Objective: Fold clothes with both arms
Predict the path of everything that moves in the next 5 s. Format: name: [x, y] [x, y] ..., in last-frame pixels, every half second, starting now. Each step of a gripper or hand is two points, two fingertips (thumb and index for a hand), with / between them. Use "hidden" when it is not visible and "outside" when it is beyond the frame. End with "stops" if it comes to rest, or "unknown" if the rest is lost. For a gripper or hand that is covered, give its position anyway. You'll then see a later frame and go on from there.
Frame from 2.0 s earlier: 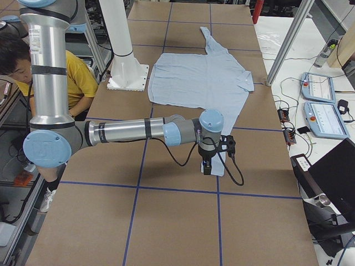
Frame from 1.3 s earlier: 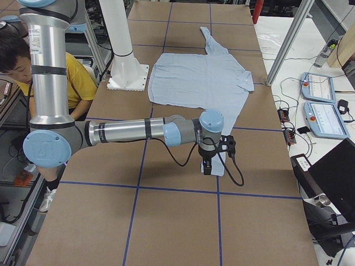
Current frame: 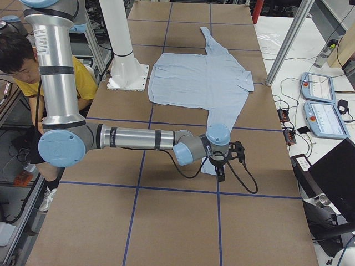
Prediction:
hand on the left: [45, 130]/[47, 135] [51, 129]/[52, 138] [51, 129]/[51, 138] [51, 129]/[50, 138] [51, 129]/[51, 138] [51, 129]/[52, 138] [51, 129]/[52, 138] [51, 129]/[52, 138] [51, 130]/[53, 138] stops
robot's right gripper: [216, 160]/[220, 178] [224, 159]/[225, 175] [225, 159]/[224, 174] [223, 161]/[222, 175] [220, 164]/[219, 178] [220, 167]/[219, 178] [221, 168]/[220, 174] [225, 165]/[225, 165] [227, 136]/[227, 137] [227, 95]/[227, 95] [229, 69]/[229, 69]

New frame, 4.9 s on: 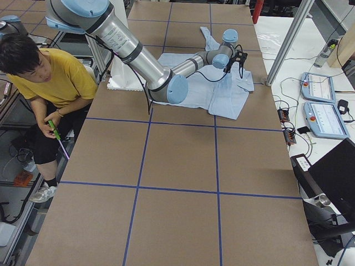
hand on the left: [53, 130]/[55, 137] [52, 134]/[56, 138] [42, 116]/[43, 118] [31, 95]/[28, 94] [25, 85]/[20, 83] [25, 85]/[20, 84] [45, 120]/[47, 124] [48, 134]/[50, 140] [43, 133]/[41, 138] [42, 126]/[39, 131] [42, 119]/[38, 124]
robot's left gripper: outside outside outside [206, 2]/[204, 5] [205, 9]/[204, 12] [206, 16]/[206, 19] [208, 21]/[207, 25] [208, 25]/[207, 28] [207, 27]/[206, 29] [206, 29]/[206, 30] [207, 30]/[207, 30]
robot's right gripper: [229, 73]/[229, 73] [227, 64]/[227, 64] [223, 63]/[222, 63] [220, 55]/[217, 62] [219, 49]/[214, 59] [218, 51]/[213, 62] [217, 52]/[212, 63] stops

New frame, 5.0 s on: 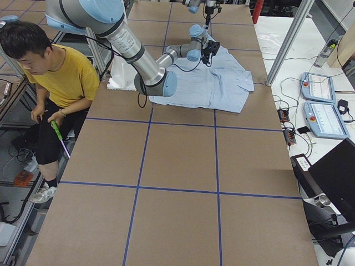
hand on the left: [42, 119]/[38, 123] [47, 126]/[48, 130] [52, 132]/[56, 137] [56, 134]/[60, 139] [60, 136]/[64, 142] stops
robot's left gripper: [207, 30]/[207, 30] [212, 38]/[212, 38] [216, 54]/[216, 54] [220, 69]/[220, 69] [220, 77]/[220, 77] [216, 82]/[216, 83] [208, 74]/[207, 77] [207, 62]/[206, 64] [207, 59]/[206, 61] stops
robot's right gripper: [215, 53]/[210, 64] [215, 57]/[210, 68] [222, 73]/[218, 85] [225, 87]/[220, 99] [225, 102]/[221, 115] [223, 106]/[219, 119] [211, 93]/[206, 105] [179, 82]/[172, 91] [164, 89]/[157, 97] [161, 95]/[154, 102] [156, 96]/[150, 103]

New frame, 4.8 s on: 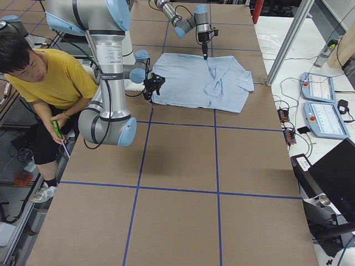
green-handled stick: [60, 138] [60, 138] [60, 138] [60, 138] [60, 138] [60, 138] [59, 141] [58, 145] stops
robot's left gripper: [207, 59]/[206, 60] [207, 58]/[206, 60] [207, 58]/[206, 60] [202, 57]/[202, 58] [180, 50]/[181, 52] [167, 49]/[168, 52] [164, 52]/[166, 55] [164, 53]/[166, 56] [164, 53]/[166, 57] [164, 54]/[165, 56] [163, 54]/[164, 54]
robot's right gripper: [158, 96]/[152, 103] [155, 98]/[150, 103] [153, 100]/[153, 101] [154, 99]/[154, 99] [156, 98]/[156, 98] [157, 96]/[156, 96] stops

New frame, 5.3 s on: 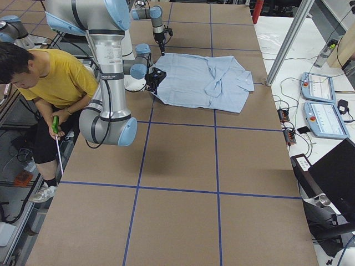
light blue shirt: [202, 82] [202, 82] [202, 82] [202, 82] [202, 82] [202, 81] [201, 79] [204, 80] [210, 82] [218, 82] [220, 83]
hand on the left: [57, 135]/[59, 140] [57, 135]/[60, 140] [58, 136]/[61, 141] [58, 137]/[61, 142] [58, 137]/[61, 142] [58, 137]/[61, 143] [58, 137]/[61, 143] [58, 137]/[61, 143] [58, 138]/[61, 144] [61, 139]/[65, 145] [63, 140]/[66, 147]
hand on the right: [52, 116]/[58, 126] [52, 116]/[58, 126] [53, 116]/[58, 125] [53, 116]/[58, 126] [52, 115]/[58, 127] [52, 114]/[58, 128] [53, 114]/[59, 128] [53, 114]/[58, 130] [53, 117]/[58, 131] [57, 123]/[61, 132] [58, 124]/[62, 131]
robot's left gripper: [164, 55]/[164, 56] [163, 54]/[164, 57] [164, 53]/[165, 56] [164, 54]/[165, 56] [165, 54]/[165, 54] [163, 52]/[163, 52] [161, 43]/[161, 43] [167, 36]/[167, 36] [192, 42]/[192, 42] [207, 40]/[207, 40] [220, 46]/[220, 46]
robot's right gripper: [156, 94]/[156, 94] [156, 94]/[156, 94] [156, 94]/[156, 94] [157, 95]/[156, 95] [157, 95]/[157, 95] [157, 94]/[157, 94] [154, 92]/[154, 92] [161, 84]/[161, 84] [188, 83]/[188, 83] [212, 90]/[211, 90] [228, 96]/[228, 96]

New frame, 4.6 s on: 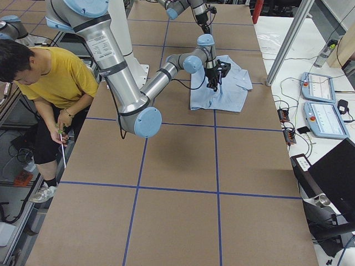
hand on the right: [58, 124]/[61, 132] [58, 124]/[62, 131] [59, 123]/[63, 131] [59, 123]/[63, 131] [59, 124]/[63, 131] [58, 124]/[62, 131] [58, 123]/[62, 131] [58, 123]/[62, 131] [57, 123]/[60, 133] [54, 122]/[58, 133] [50, 120]/[56, 134]
robot's left gripper: [210, 41]/[210, 41] [222, 46]/[222, 46] [230, 49]/[230, 49] [230, 51]/[230, 51] [230, 50]/[231, 52] [230, 49]/[231, 51] [229, 47]/[230, 49] stops
robot's right gripper: [216, 91]/[216, 91] [230, 97]/[230, 97] [238, 104]/[238, 104] [239, 105]/[239, 105] [241, 100]/[238, 106] [224, 96]/[218, 106] [201, 98]/[194, 108] [198, 102]/[192, 111] [200, 104]/[196, 109] [198, 105]/[198, 105] [181, 96]/[180, 96]

